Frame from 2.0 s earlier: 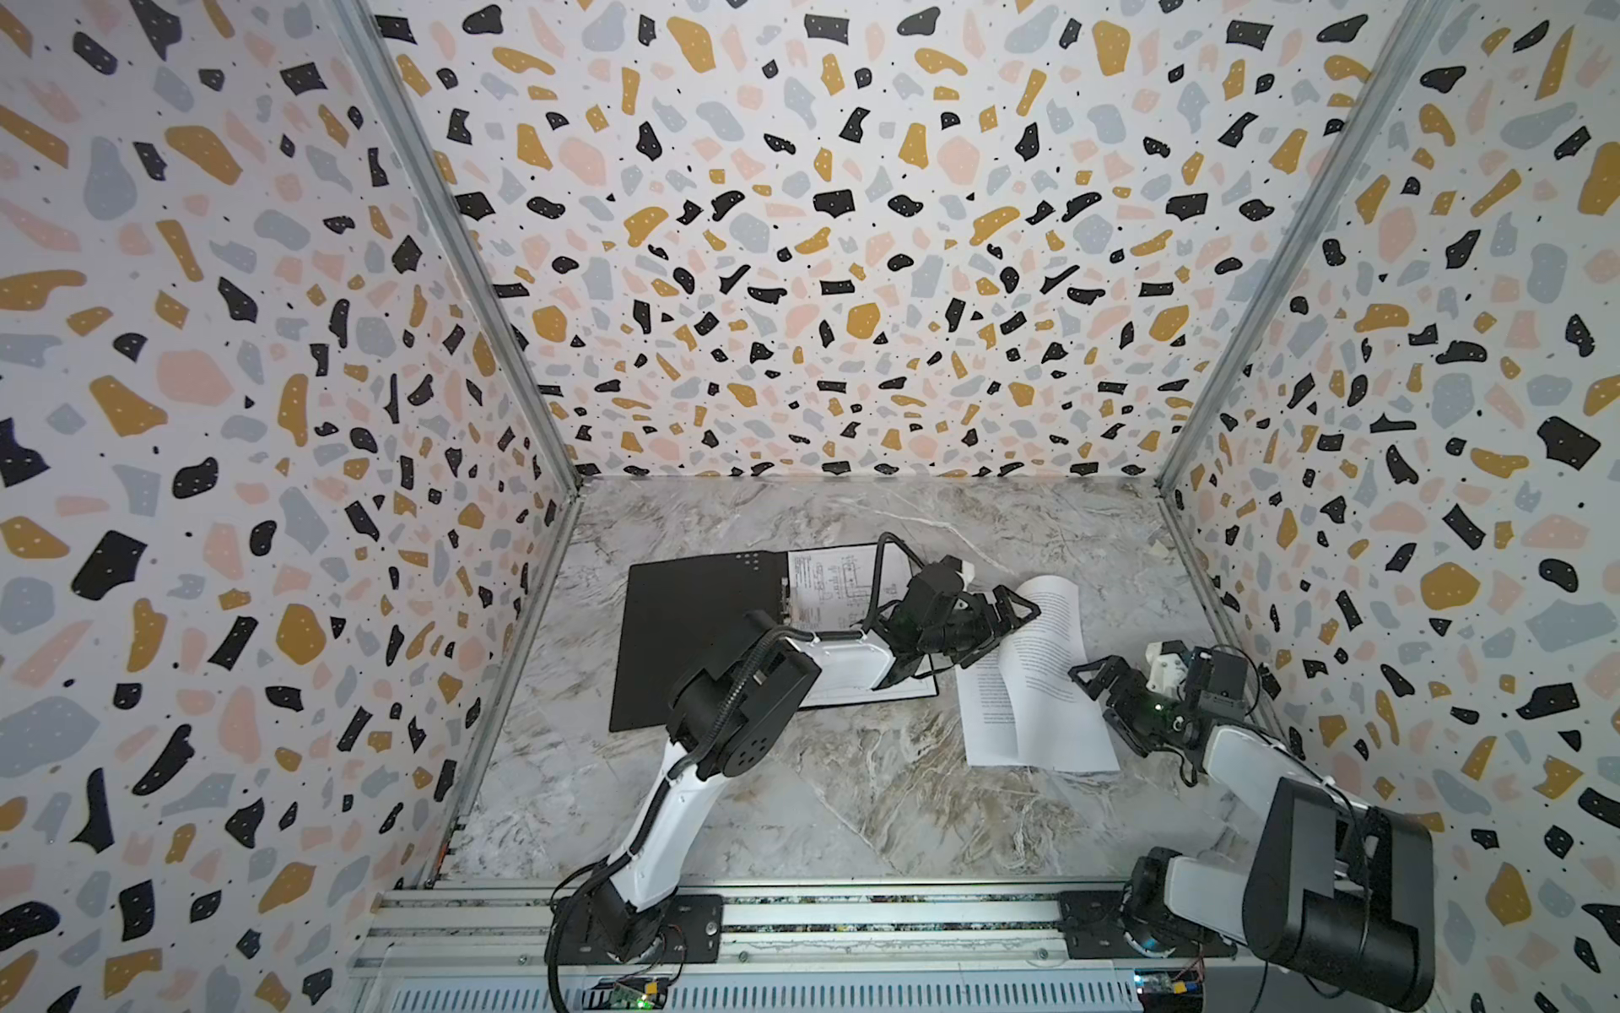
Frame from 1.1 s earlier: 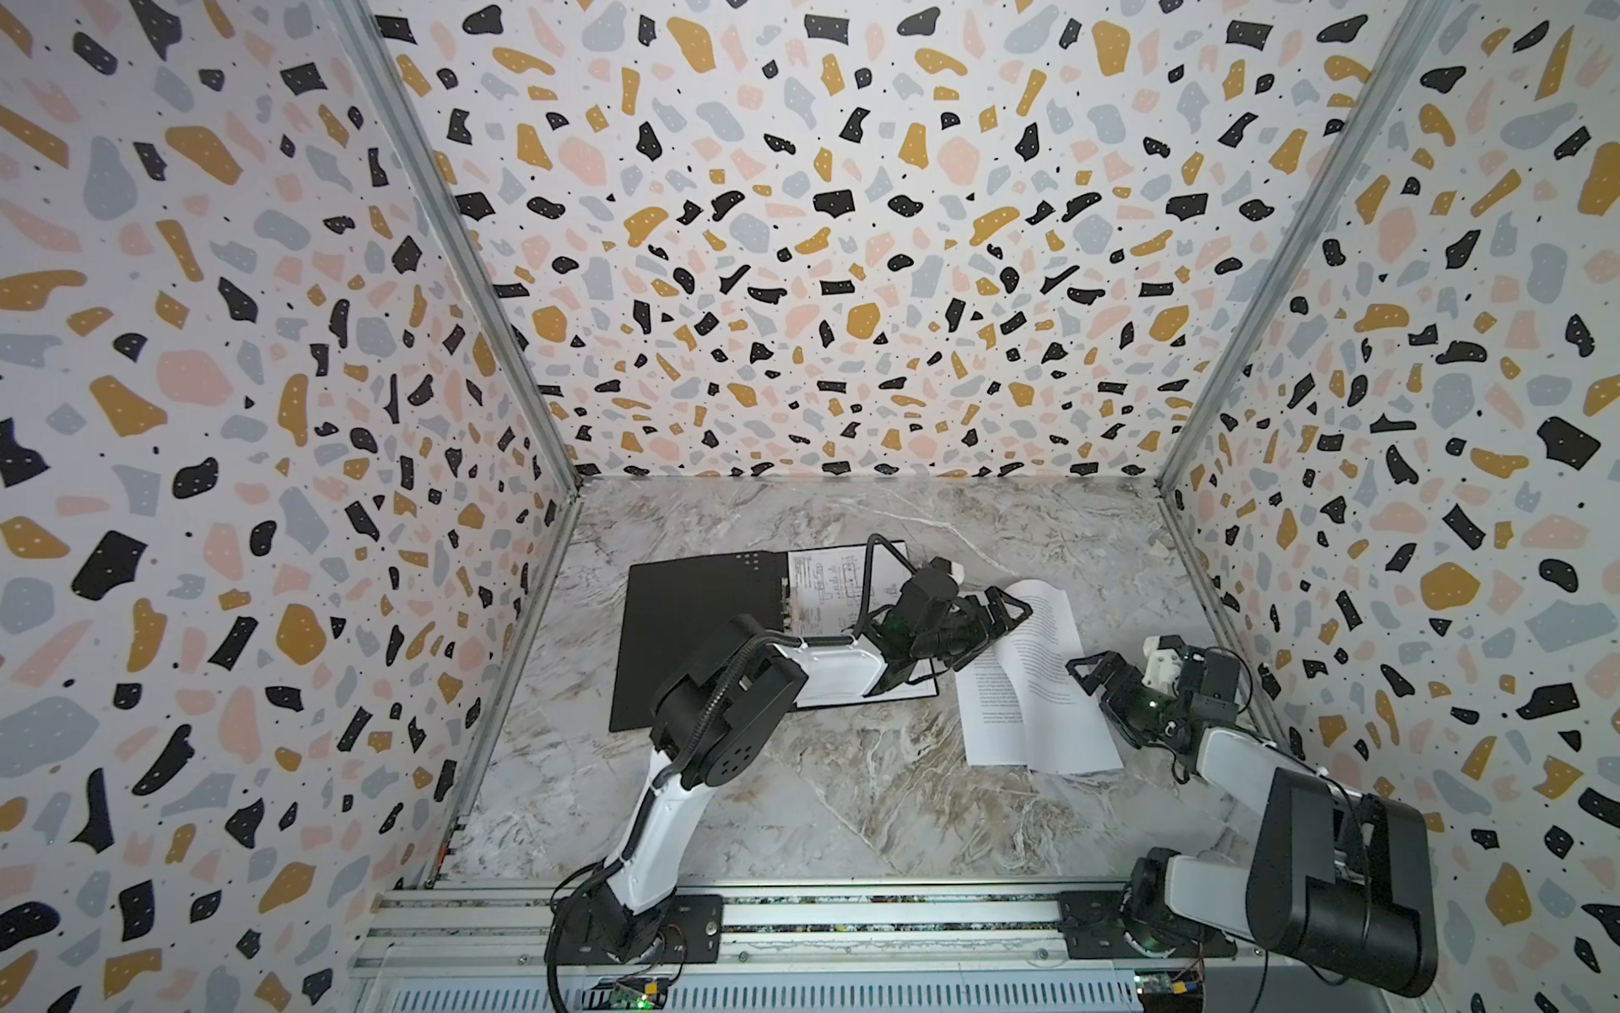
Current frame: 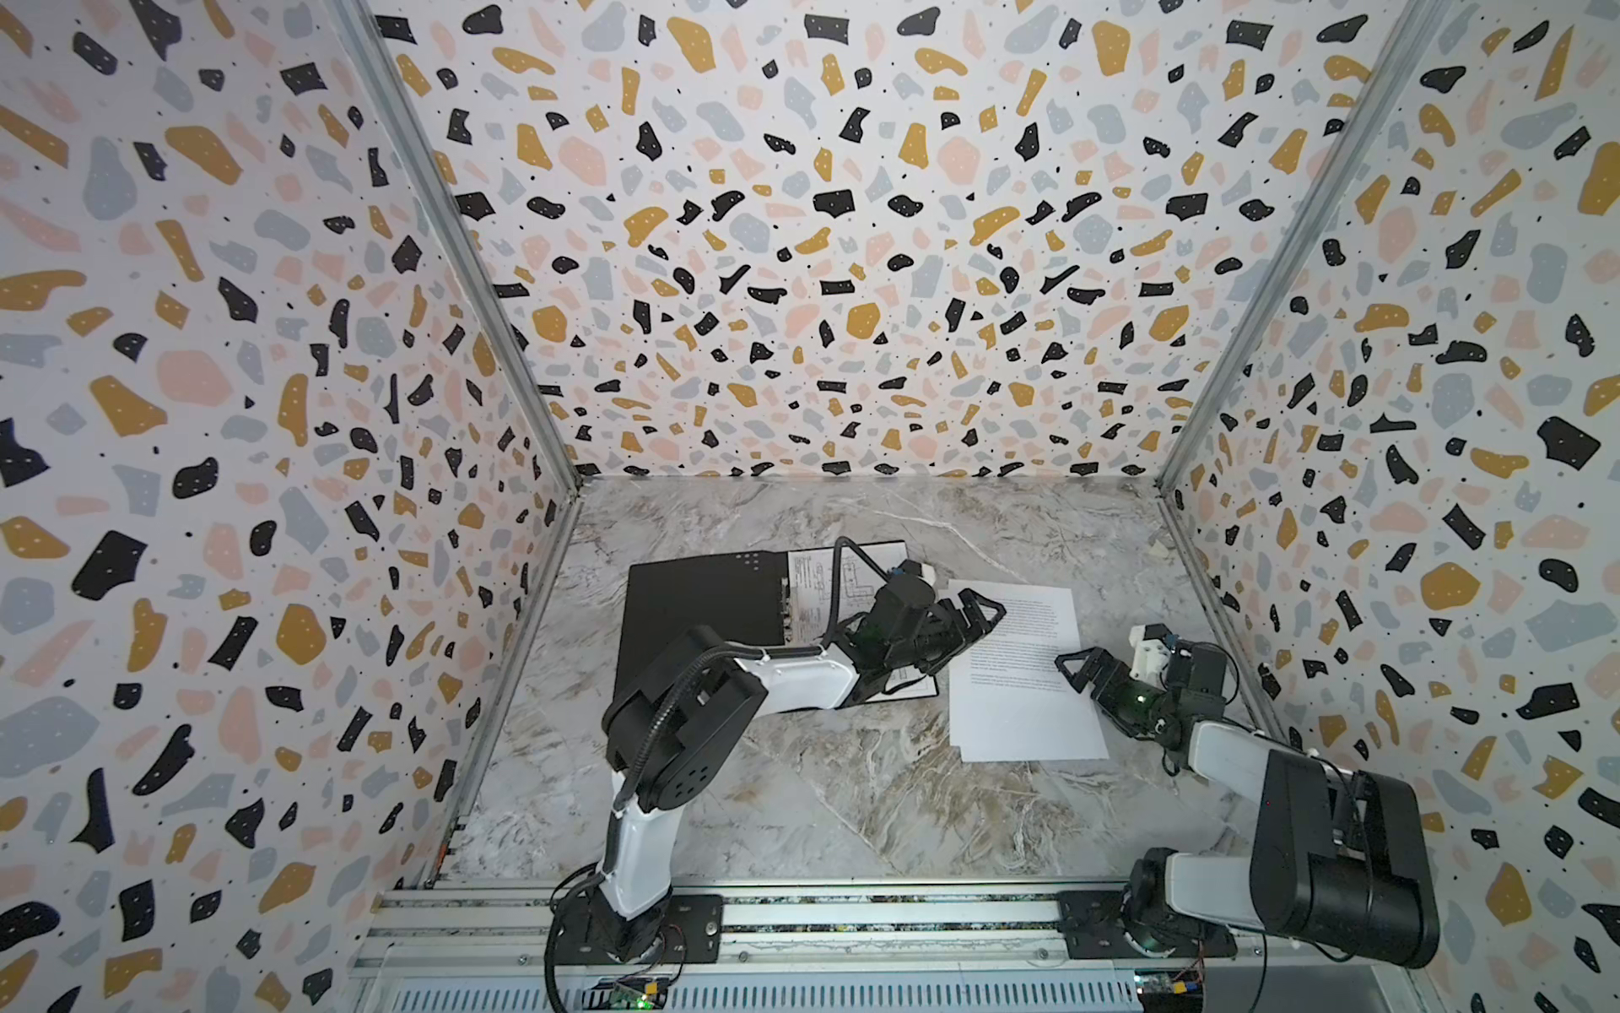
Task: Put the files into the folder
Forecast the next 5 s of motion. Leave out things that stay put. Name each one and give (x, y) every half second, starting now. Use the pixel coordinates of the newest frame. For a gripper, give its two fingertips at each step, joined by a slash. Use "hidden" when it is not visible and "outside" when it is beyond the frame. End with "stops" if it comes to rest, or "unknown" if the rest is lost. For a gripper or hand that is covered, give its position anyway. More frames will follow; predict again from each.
robot's left gripper: (966, 637)/(1001, 607) (938, 664)/(982, 641) (954, 684)/(1001, 665) (964, 681)/(1011, 663) (980, 677)/(1024, 657) (955, 637)/(1005, 626) (945, 637)/(998, 634) (952, 634)/(1003, 632) (963, 637)/(1013, 633) stops

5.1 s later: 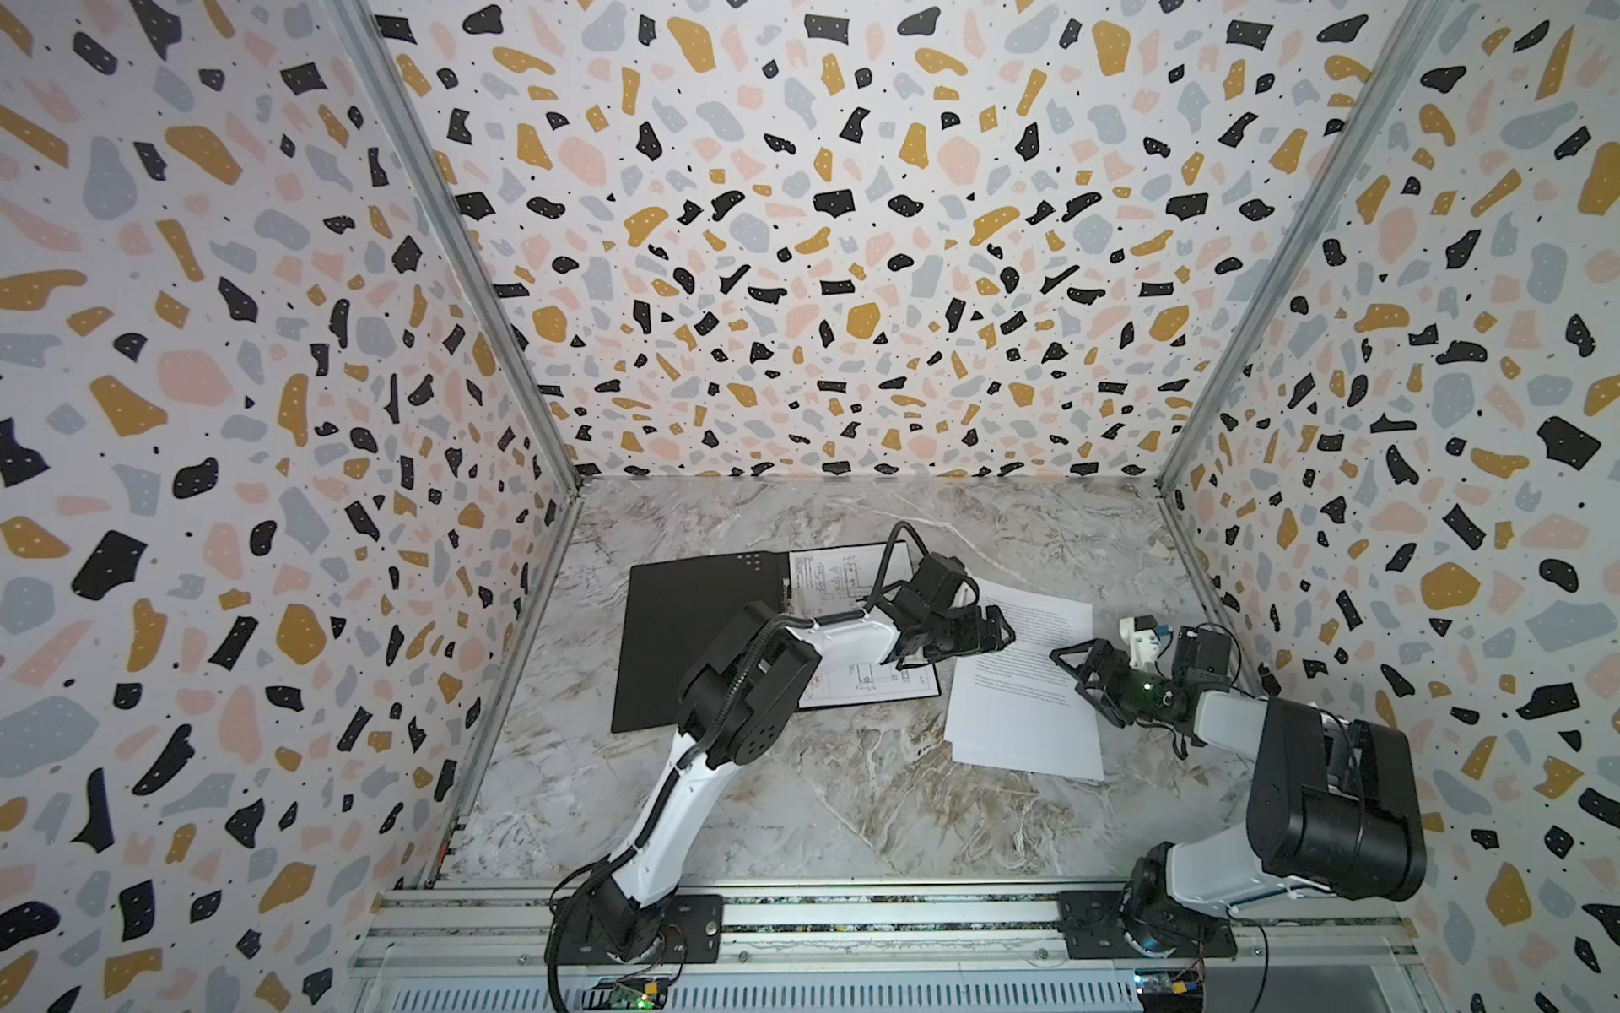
robot's left gripper: (974, 646)/(1017, 636) (986, 635)/(1000, 632) (973, 615)/(978, 614) (949, 635)/(979, 630) (957, 645)/(990, 642) stops

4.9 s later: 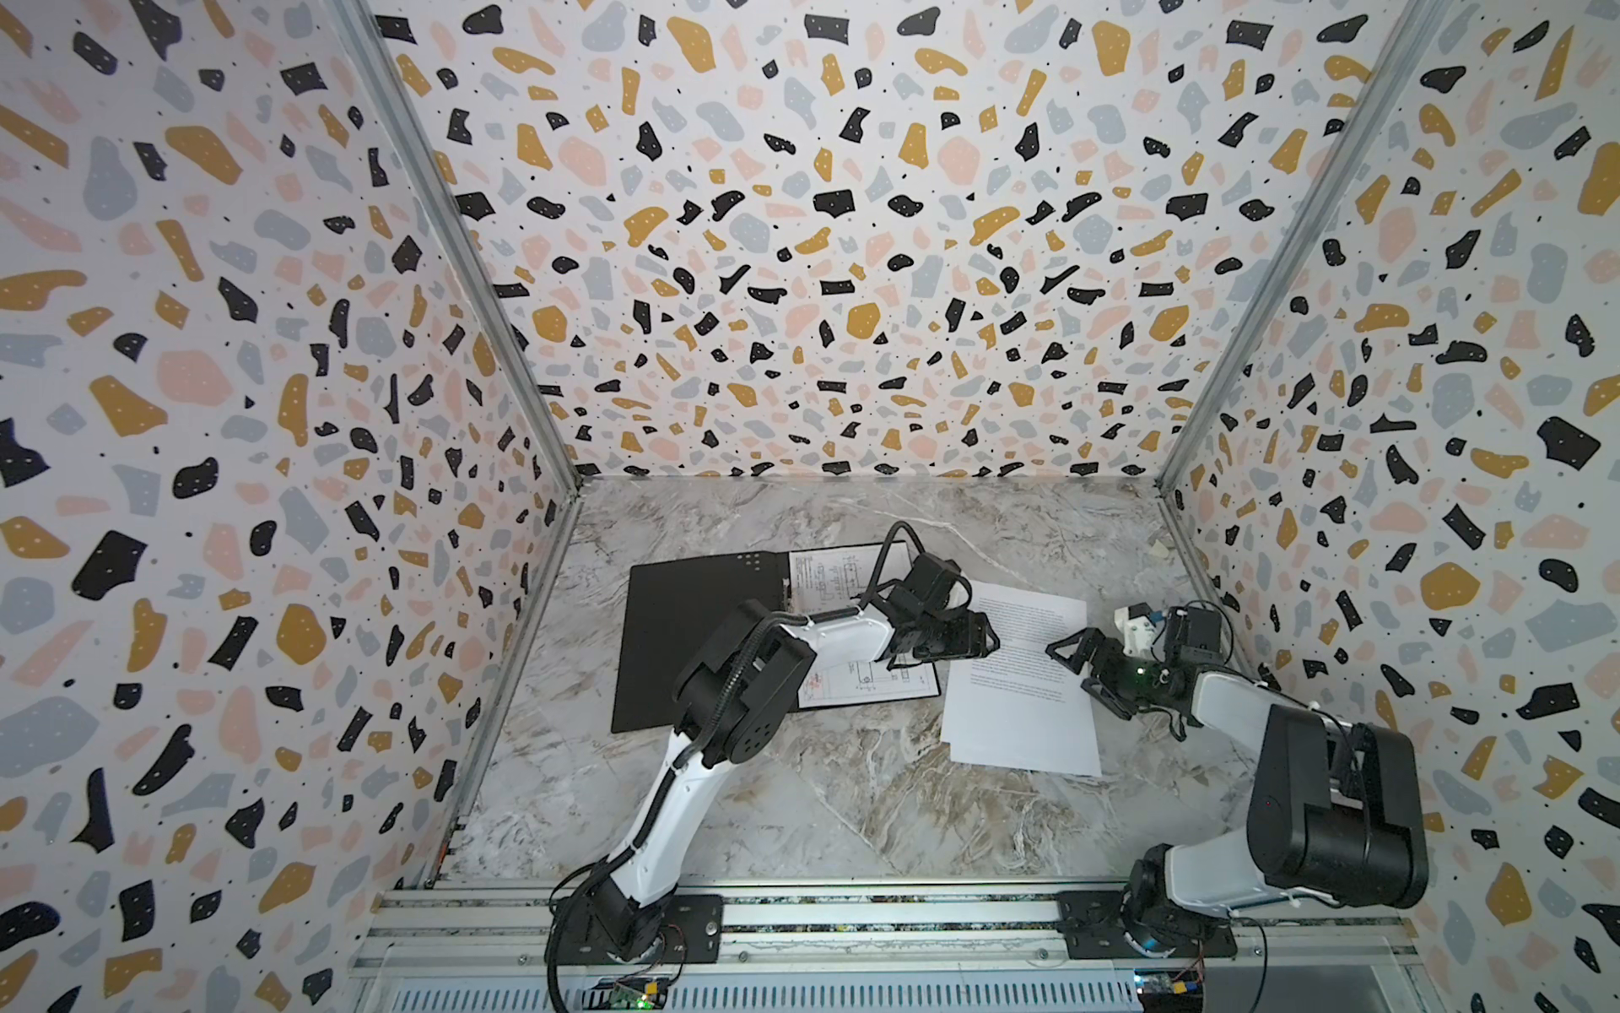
robot's left gripper: (967, 648)/(1002, 644) (955, 647)/(993, 646) (946, 642)/(985, 642) (950, 632)/(990, 632) (950, 636)/(991, 637) (963, 640)/(1001, 639) (983, 649)/(1021, 647) (975, 651)/(1016, 650) (948, 688)/(991, 687) (960, 724)/(1004, 723) (972, 738)/(1015, 737)
robot's right gripper: (1051, 647)/(1083, 680) (1062, 643)/(1100, 674) (1058, 630)/(1094, 657) (1045, 622)/(1077, 644) (1038, 624)/(1064, 645) (1032, 629)/(1053, 652) (1068, 617)/(1089, 644) (1064, 651)/(1098, 681) (1062, 670)/(1098, 700) stops

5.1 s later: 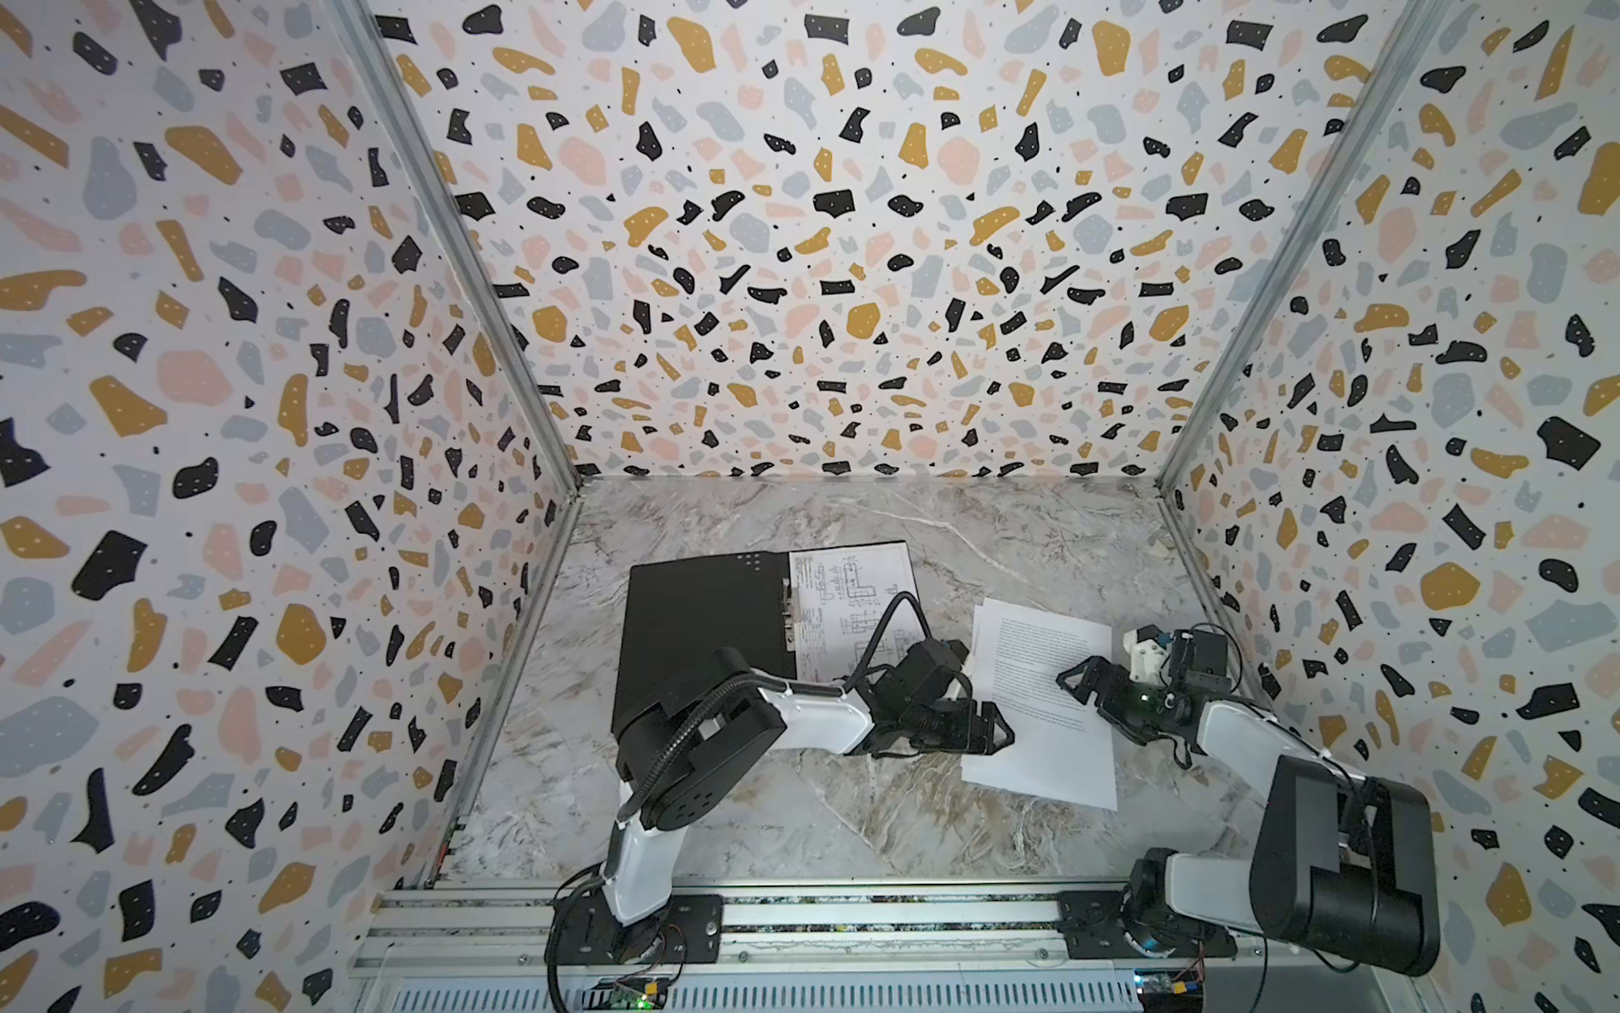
white printed paper sheets: (1040, 699) (1038, 699) (1038, 703) (1031, 705) (1023, 706) (1017, 707) (1015, 707) (1015, 706) (1017, 702) (1051, 720) (1065, 726)
robot's left gripper: (973, 739)/(1015, 737) (992, 729)/(1029, 720) (966, 722)/(1011, 717) (966, 693)/(1016, 696) (979, 698)/(1027, 698) (988, 694)/(1033, 690) (949, 669)/(999, 669) (956, 670)/(1005, 672) (964, 673)/(1011, 671) (977, 678)/(1019, 667) (975, 665)/(1020, 659)
robot's right gripper: (1060, 676)/(1097, 705) (1059, 678)/(1096, 706) (1063, 682)/(1105, 714) (1074, 676)/(1117, 708) (1062, 672)/(1097, 703) (1056, 671)/(1086, 705) (1063, 672)/(1093, 707) (1054, 668)/(1084, 699) (1048, 668)/(1073, 701) (1049, 662)/(1072, 696) (1085, 652)/(1127, 686)

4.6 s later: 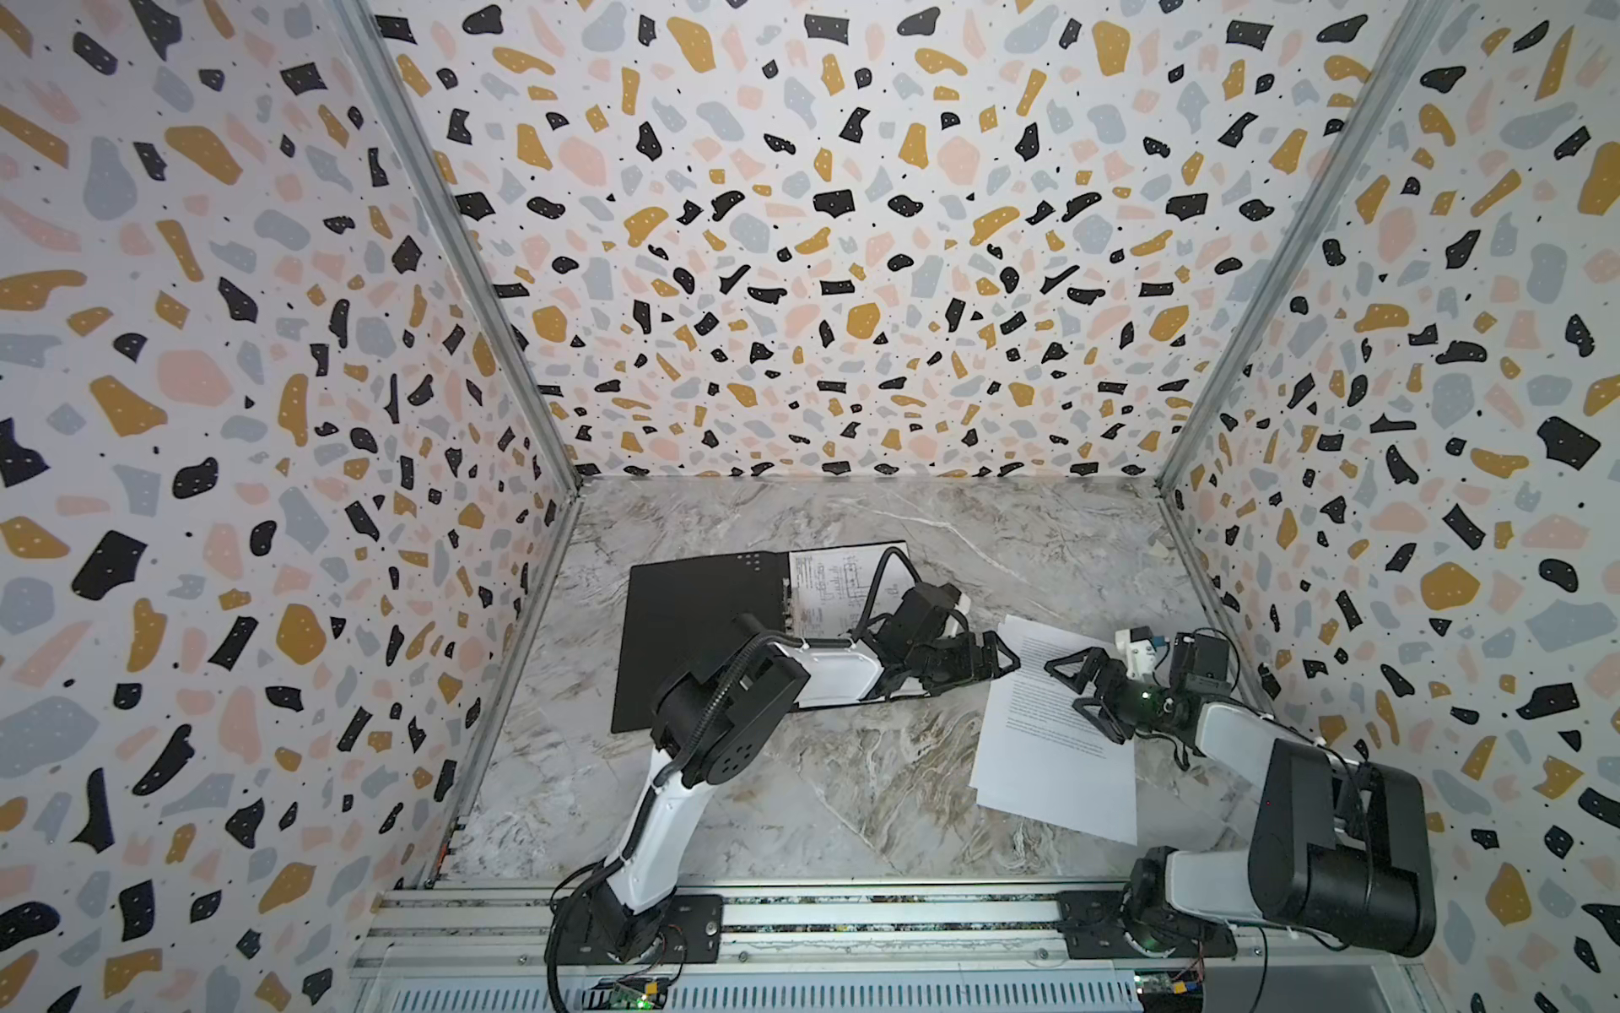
white printed paper sheets: (1058, 724) (1067, 726) (1068, 727) (1066, 717) (1053, 712) (1034, 707) (1022, 700) (1017, 703) (1013, 708) (1027, 726) (1063, 760)
robot's left gripper: (979, 676)/(1020, 664) (974, 665)/(1019, 660) (1000, 653)/(1037, 653) (1018, 664)/(1051, 661) (1021, 662)/(1052, 653) (1027, 652)/(1055, 638) (1040, 637)/(1064, 617) (1033, 641)/(1054, 619) (1020, 641)/(1041, 618) (1012, 652)/(1034, 630) (1009, 656)/(1031, 634)
robot's right gripper: (1049, 665)/(1074, 699) (1096, 656)/(1139, 693) (1105, 671)/(1148, 709) (1090, 656)/(1123, 690) (1076, 654)/(1102, 691) (1056, 656)/(1077, 694) (1053, 657)/(1069, 696) (1053, 652)/(1066, 691) (1054, 645)/(1064, 682) (1055, 646)/(1066, 684) (1081, 651)/(1108, 692)

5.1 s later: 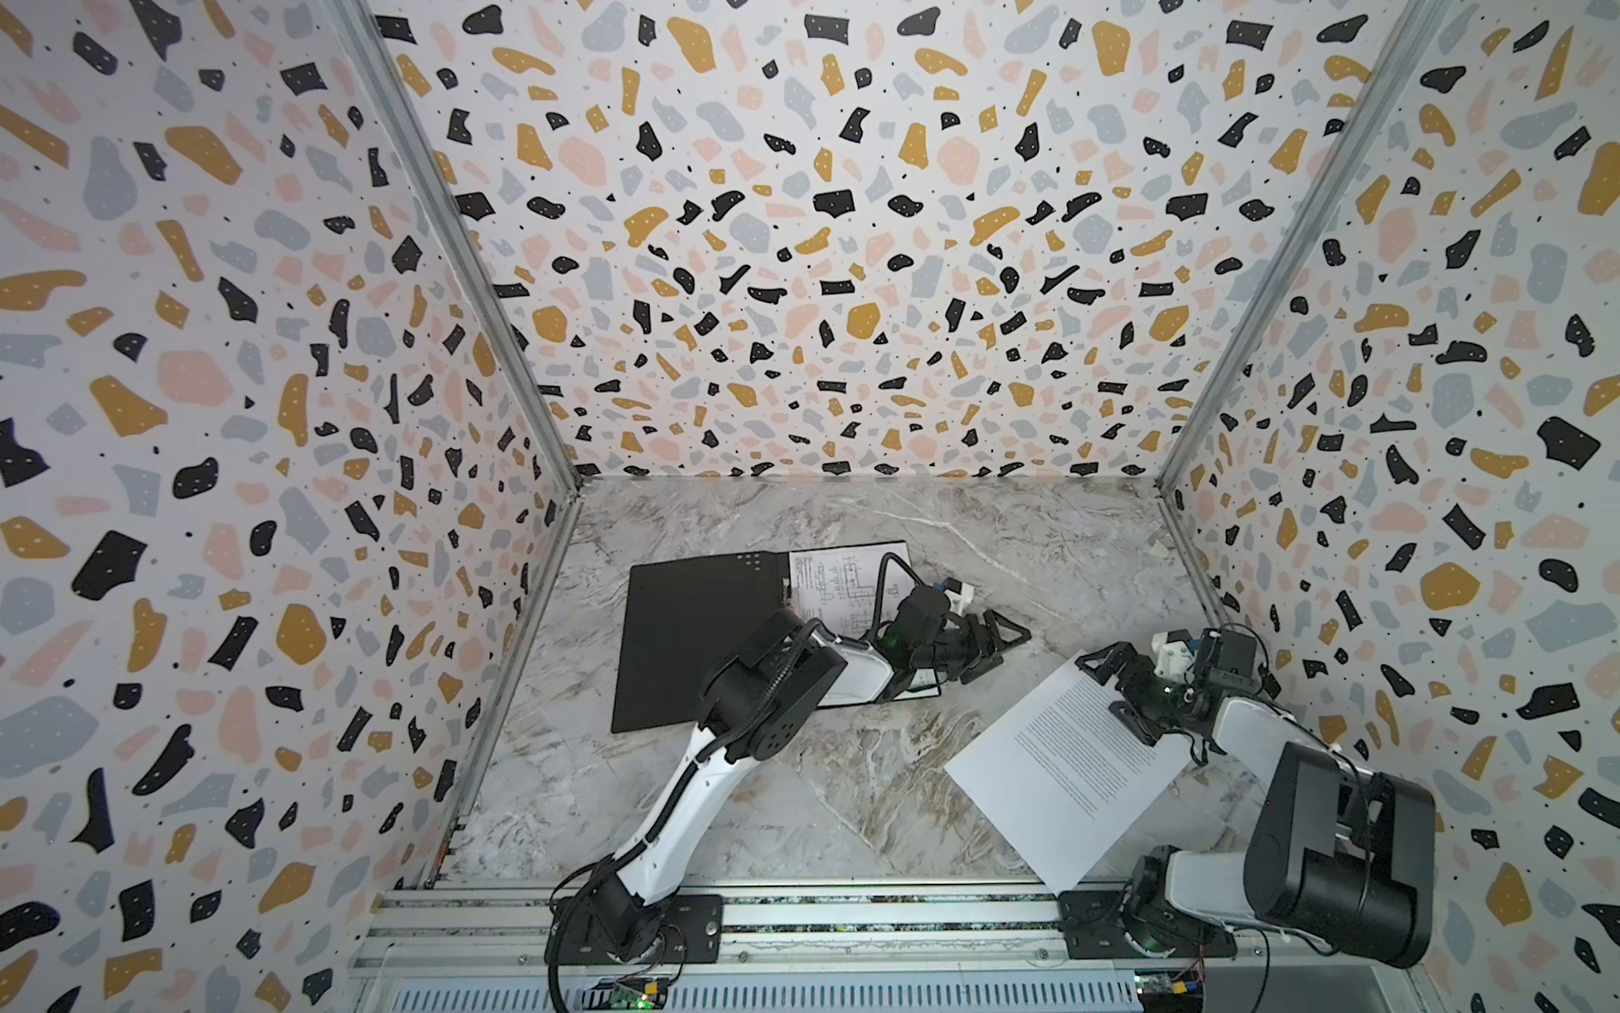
white printed paper sheets: (1071, 767) (1064, 752) (1058, 736) (1051, 723) stops
robot's left gripper: (1007, 659)/(1030, 637) (995, 648)/(1028, 632) (944, 725)/(985, 717) (950, 724)/(984, 711) (943, 728)/(978, 713) (944, 726)/(978, 711) (943, 725)/(976, 710) (943, 726)/(976, 710) (942, 726)/(975, 709) (956, 717)/(987, 698) (965, 708)/(994, 690)
robot's right gripper: (1081, 658)/(1112, 700) (1095, 680)/(1131, 729) (1066, 681)/(1095, 731) (1058, 653)/(1083, 701) stops

